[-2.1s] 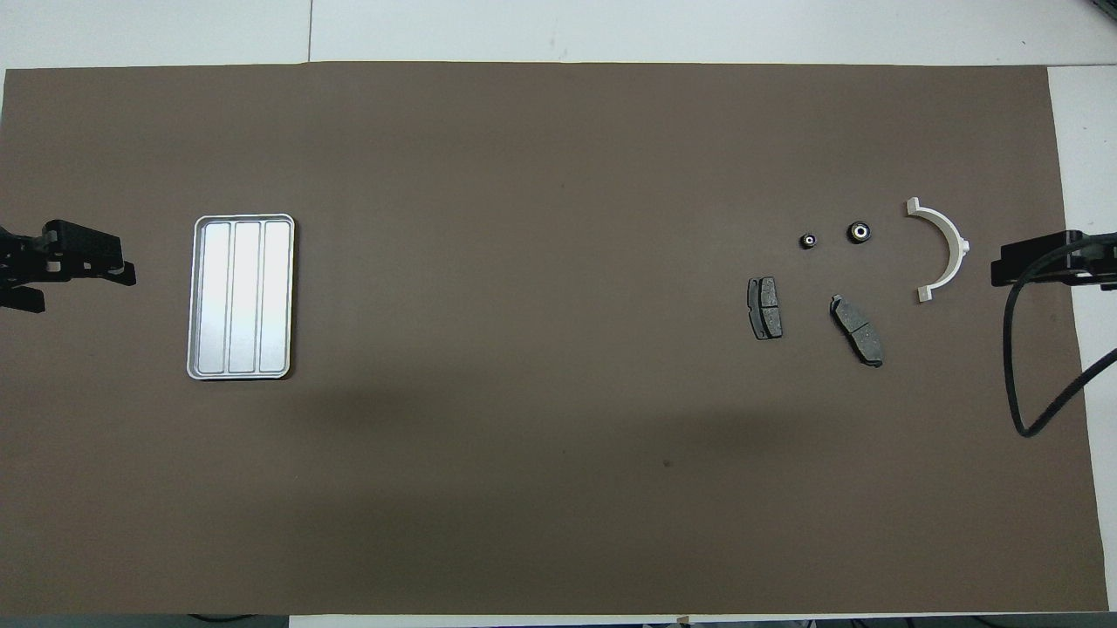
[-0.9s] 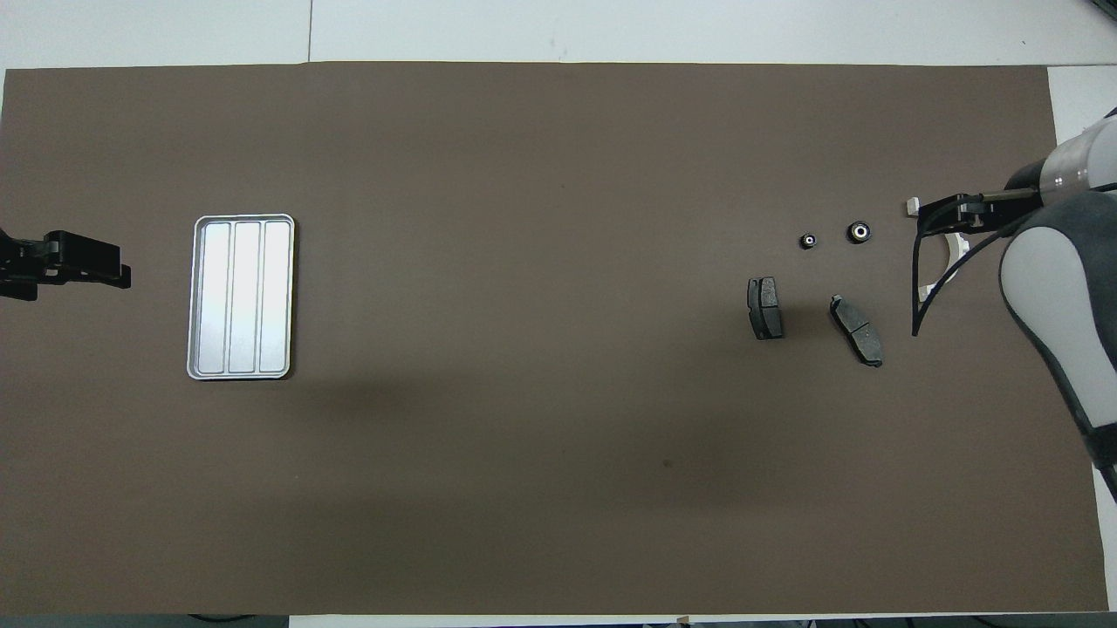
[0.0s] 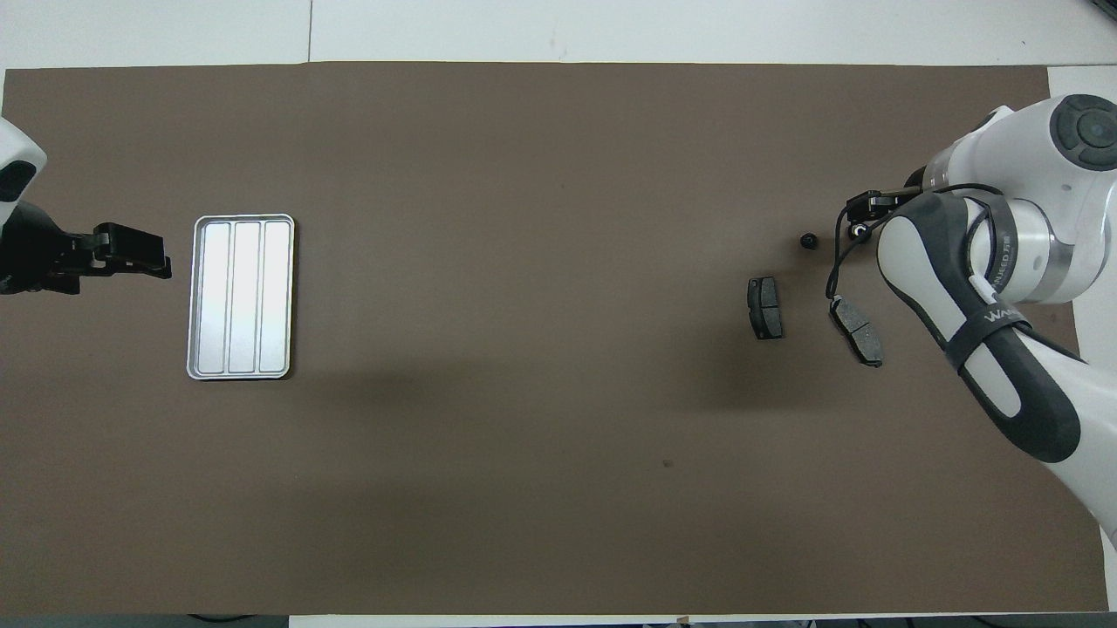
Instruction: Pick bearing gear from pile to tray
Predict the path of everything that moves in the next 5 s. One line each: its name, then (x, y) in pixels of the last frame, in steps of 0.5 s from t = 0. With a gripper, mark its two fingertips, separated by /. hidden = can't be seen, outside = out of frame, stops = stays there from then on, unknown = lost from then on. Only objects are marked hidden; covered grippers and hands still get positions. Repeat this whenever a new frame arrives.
larger black bearing gear: (859, 232) hidden hidden hidden hidden hidden hidden hidden hidden (552, 316) (552, 316)
robot's left gripper: (159, 267)/(72, 282) (176, 269)/(90, 287) (179, 278)/(94, 296) (183, 280)/(98, 299) (191, 278)/(107, 302) (190, 279)/(107, 306) (210, 286)/(130, 313) (227, 282)/(149, 313) (255, 277)/(181, 310) (306, 271)/(235, 306) (443, 265)/(381, 300)
robot's right gripper: (914, 214)/(856, 216) (898, 218)/(842, 221) (889, 226)/(834, 230) (874, 230)/(851, 231) (825, 208)/(800, 208) (637, 274)/(612, 269) (570, 314)/(548, 307) (561, 317)/(540, 311) (571, 317)/(542, 309) (678, 232)/(623, 221) (836, 186)/(781, 191)

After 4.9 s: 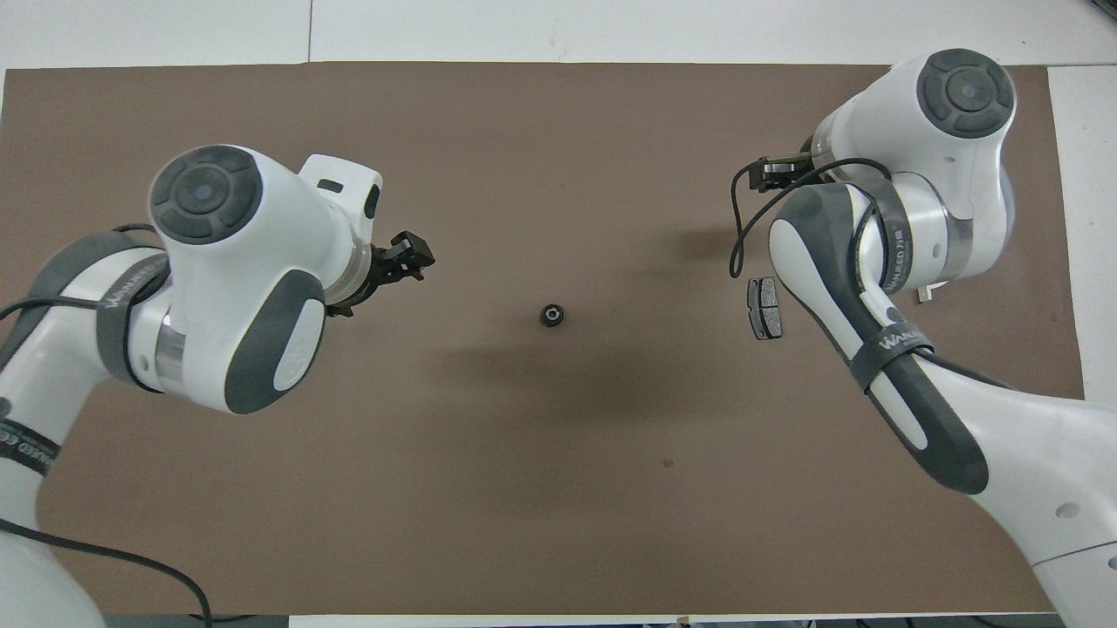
larger black bearing gear: (552, 316) (552, 316) (552, 316) hidden hidden hidden hidden (439, 287) (272, 300) (241, 313) (248, 324)
robot's left gripper: (412, 270)/(348, 304) (531, 265)/(476, 298) (559, 277)/(508, 312) (572, 298)/(524, 333) (571, 295)/(528, 328) (563, 300)/(538, 319) (537, 289)/(520, 303) (439, 273)/(421, 287) (283, 289)/(261, 300) (250, 301)/(227, 309) (257, 313)/(235, 321)
robot's right gripper: (820, 182)/(764, 185) (842, 210)/(790, 219) (847, 221)/(797, 231) (845, 222)/(796, 232) (834, 224)/(786, 235) (819, 228)/(796, 233) (814, 228)/(801, 231) (816, 223)/(804, 226) (802, 217)/(789, 220) (695, 226)/(681, 227) (579, 282)/(566, 281)

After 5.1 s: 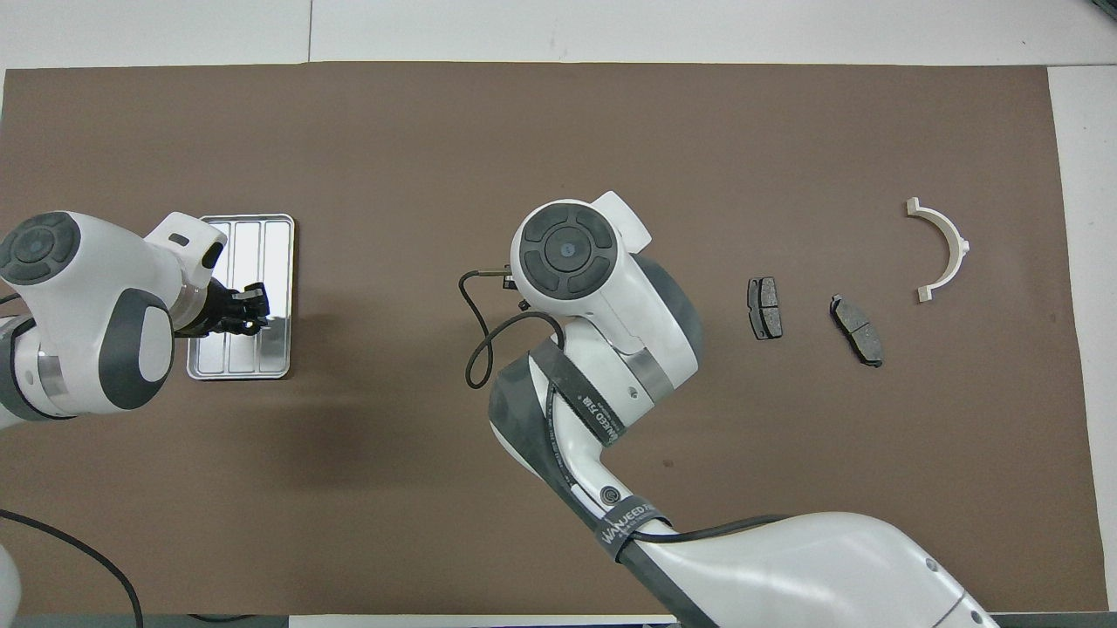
robot's left gripper: (258, 315)/(236, 323) (264, 325)/(243, 333) (270, 322)/(237, 334) (255, 289)/(211, 305) (273, 276)/(223, 296) (302, 264)/(242, 292) (397, 261)/(338, 292) (511, 257)/(456, 289) (563, 286)/(511, 316) (557, 285)/(508, 315) (550, 285)/(514, 308)
robot's right gripper: (570, 287)/(557, 285) (545, 288)/(533, 286) (539, 281)/(527, 280) (542, 282)/(530, 280) (553, 283)/(528, 280) (581, 255)/(520, 248) (781, 163)/(713, 176) (1021, 188)/(932, 202) (1094, 247)/(996, 259) (1075, 302)/(980, 310) (1080, 295)/(984, 303)

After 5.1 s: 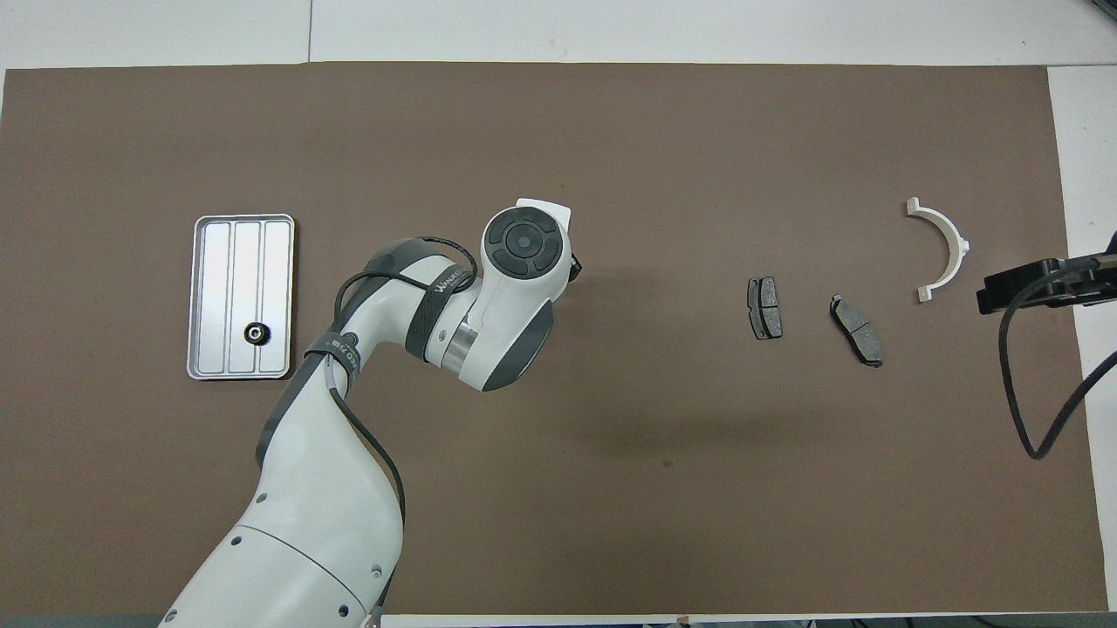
smaller black bearing gear: hidden hidden hidden (286, 281) (215, 282) stops
robot's left gripper: (549, 285)/(514, 308) (540, 290)/(528, 298) (480, 272)/(468, 281) (299, 271)/(284, 279) (223, 266)/(207, 273) (231, 275)/(217, 281) (223, 277)/(209, 283) (226, 274)/(212, 281) (235, 270)/(200, 287) (205, 265)/(159, 287) (156, 283)/(86, 318)

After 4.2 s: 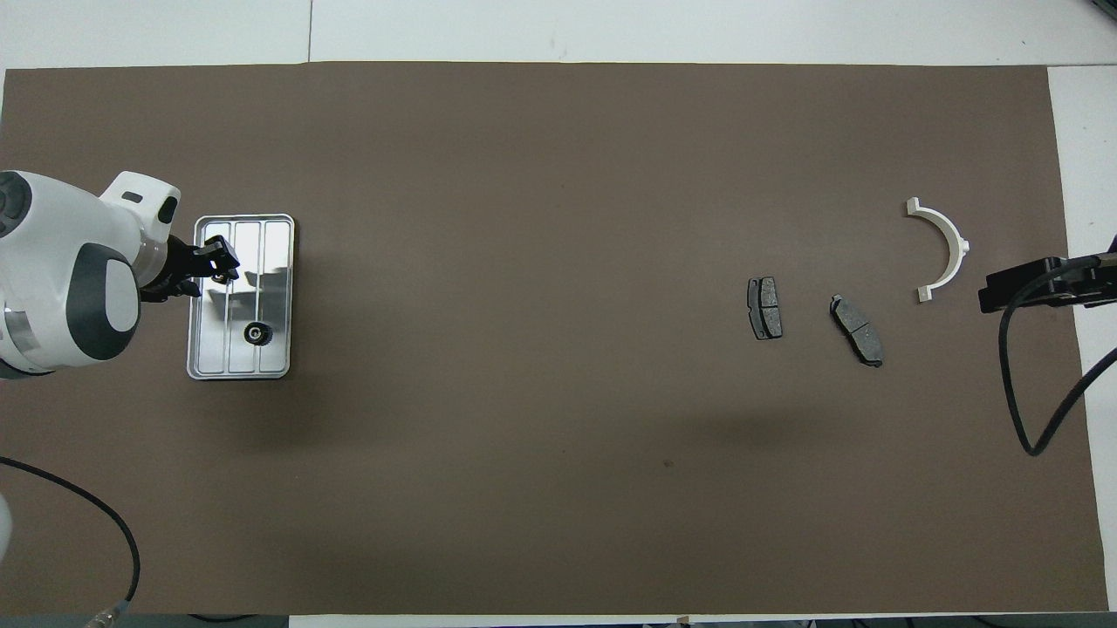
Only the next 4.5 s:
robot's left gripper: (230, 270)/(194, 287) (189, 266)/(128, 296) (126, 308)/(51, 345) (112, 337)/(33, 371) (122, 312)/(44, 340) (127, 299)/(48, 325) (131, 292)/(52, 317) (112, 279)/(27, 303) (115, 278)/(28, 299) (137, 276)/(46, 290)

